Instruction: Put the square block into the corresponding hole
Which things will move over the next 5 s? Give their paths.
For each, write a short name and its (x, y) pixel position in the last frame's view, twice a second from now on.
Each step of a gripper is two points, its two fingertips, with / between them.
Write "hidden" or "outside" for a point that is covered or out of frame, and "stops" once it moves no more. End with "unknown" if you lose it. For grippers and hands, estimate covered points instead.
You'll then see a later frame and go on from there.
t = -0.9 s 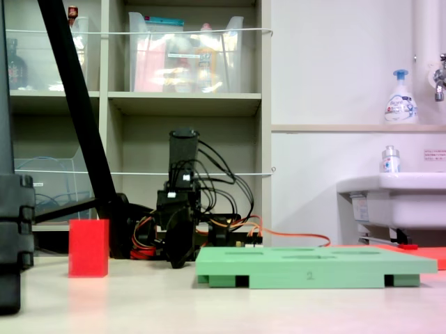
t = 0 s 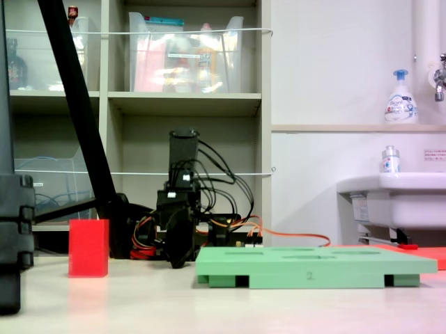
red square block: (88, 248) (88, 248) (88, 248) (88, 248) (88, 248) (91, 248) (96, 247) (112, 233) (155, 190) (191, 203) (227, 217)
gripper: (182, 297)/(184, 275) (160, 296)/(165, 280) (165, 244)/(170, 243) (146, 201)/(148, 194) (135, 222)/(138, 224) (131, 234)/(134, 242) (129, 246)/(130, 252) (137, 227)/(139, 232) (163, 194)/(184, 191) (191, 207)/(224, 207) (215, 219)/(251, 220)

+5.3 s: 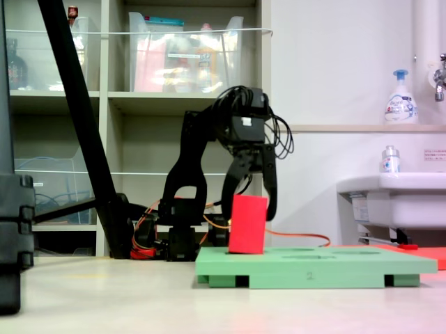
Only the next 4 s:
red square block: (248, 225) (249, 224) (249, 224) (246, 224) (248, 233) (246, 242) (244, 248) stops
gripper: (217, 222)/(254, 223) (220, 225)/(257, 227) (219, 222)/(256, 224) (216, 220)/(252, 221) (218, 226)/(254, 228) (205, 232)/(255, 239) (191, 176)/(250, 165) (181, 150)/(207, 119) (180, 267)/(186, 248)

